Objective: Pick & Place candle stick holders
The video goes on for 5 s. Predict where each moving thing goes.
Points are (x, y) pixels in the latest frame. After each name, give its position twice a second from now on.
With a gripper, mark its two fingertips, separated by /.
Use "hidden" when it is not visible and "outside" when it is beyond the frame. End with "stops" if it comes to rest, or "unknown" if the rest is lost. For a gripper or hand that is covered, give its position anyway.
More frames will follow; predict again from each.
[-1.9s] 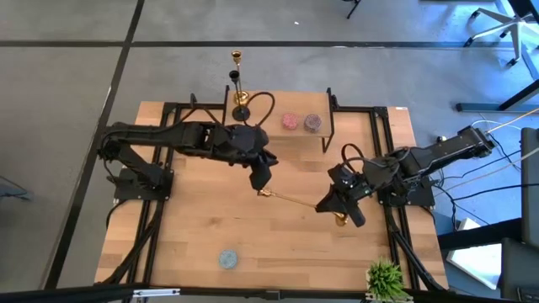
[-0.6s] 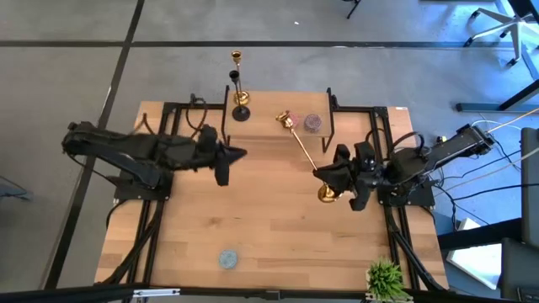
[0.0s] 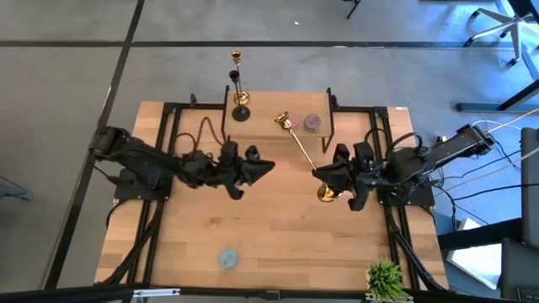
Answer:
gold candlestick holder: (306, 157) (304, 158) (303, 158) (303, 158) (303, 157) (304, 156) (304, 157) (309, 165) (301, 158) (268, 137) (245, 122)
robot's left gripper: (274, 164)/(273, 166) (300, 156)/(297, 162) (307, 156)/(303, 163) (309, 158)/(306, 164) (309, 154)/(306, 160) (308, 155)/(307, 157) (308, 158)/(308, 158) (311, 165)/(311, 165) (302, 159)/(302, 160) (269, 135)/(269, 135) (241, 119)/(241, 119)

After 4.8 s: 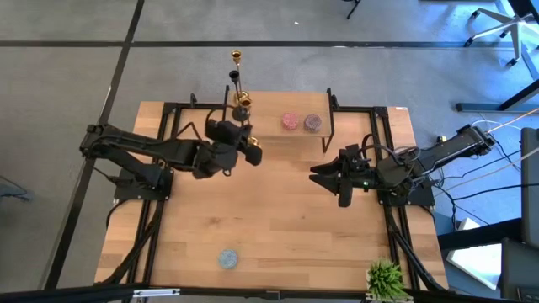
gold candlestick holder: (248, 125) (239, 118) (233, 112) (237, 106) (236, 106) (236, 106) (238, 105) (238, 108) stops
robot's left gripper: (251, 125)/(251, 125) (234, 114)/(234, 114) (233, 112)/(233, 112) (239, 107)/(239, 107) (235, 109)/(235, 109) (235, 108)/(236, 108) (238, 107)/(238, 107) (238, 110)/(241, 111) (236, 110)/(243, 113) (229, 111)/(236, 114) (236, 130)/(239, 133)

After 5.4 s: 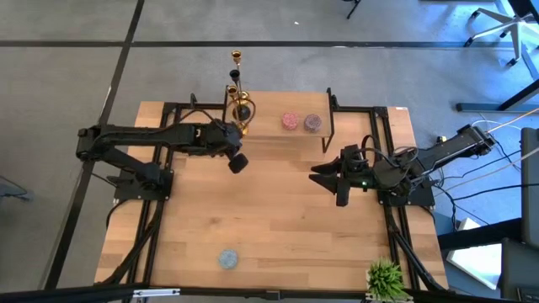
robot's left gripper: (242, 145)/(242, 145) (245, 157)/(245, 157) (240, 144)/(240, 144) (240, 137)/(240, 137) (239, 133)/(239, 133) (238, 130)/(238, 130) (239, 127)/(239, 127) (239, 127)/(239, 127) (240, 129)/(240, 129) (247, 154)/(247, 154) (248, 215)/(248, 215)
robot's right gripper: (309, 176)/(311, 169) (310, 177)/(312, 170) (309, 178)/(312, 171) (306, 181)/(309, 173) (306, 180)/(309, 173) (306, 180)/(309, 173) (306, 181)/(309, 173) (306, 182)/(309, 174) (306, 182)/(309, 174) (306, 182)/(309, 175) (310, 198)/(311, 190)

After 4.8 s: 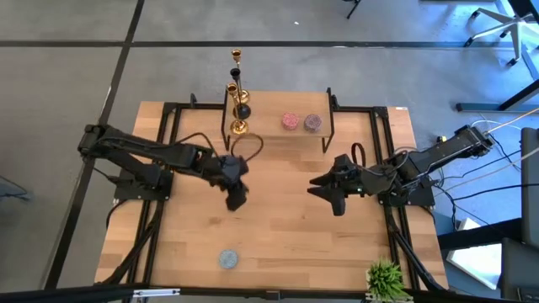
robot's left gripper: (249, 191)/(249, 191) (242, 238)/(242, 239) (231, 260)/(234, 267) (219, 260)/(229, 270) (216, 251)/(227, 262) (219, 247)/(230, 258) (235, 243)/(237, 258) (233, 250)/(233, 258) (236, 250)/(238, 262) (235, 248)/(241, 267) (225, 250)/(231, 268)
robot's right gripper: (307, 189)/(310, 182) (310, 200)/(312, 192) (310, 200)/(311, 191) (309, 198)/(311, 190) (309, 194)/(311, 186) (308, 192)/(311, 184) (308, 193)/(311, 185) (309, 193)/(312, 186) stops

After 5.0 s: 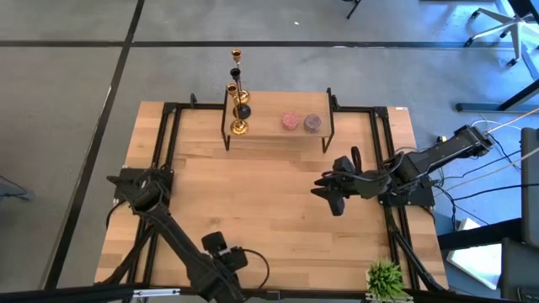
robot's left gripper: (225, 250)/(231, 268) (224, 250)/(230, 268) (225, 249)/(231, 267) (231, 245)/(236, 263) (232, 245)/(235, 264) (234, 246)/(236, 265) (236, 244)/(238, 266) (240, 243)/(240, 265) stops

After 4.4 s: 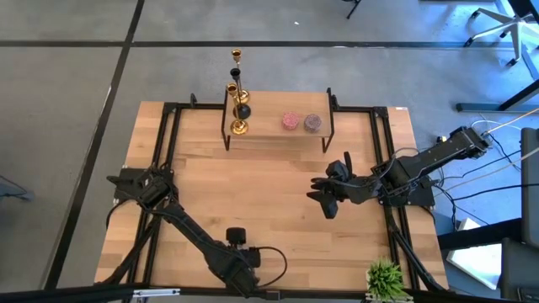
round blue candle tin: hidden hidden hidden hidden hidden (275, 184) (275, 183) (274, 181) (273, 178) stops
robot's left gripper: (242, 245)/(242, 267) (242, 245)/(242, 267) (242, 247)/(242, 266) (237, 233)/(239, 250) (252, 202)/(260, 217) (271, 180)/(279, 198) (278, 169)/(283, 187) (276, 168)/(281, 186) (276, 170)/(280, 189) (267, 169)/(272, 188) (251, 174)/(256, 193)
robot's right gripper: (307, 195)/(311, 187) (307, 196)/(311, 188) (307, 195)/(311, 188) (307, 195)/(311, 188) (304, 195)/(309, 189) (292, 184)/(298, 181) (273, 179)/(280, 179) (271, 180)/(278, 179) (274, 182)/(278, 182) (272, 179)/(276, 180) (273, 178)/(277, 178)

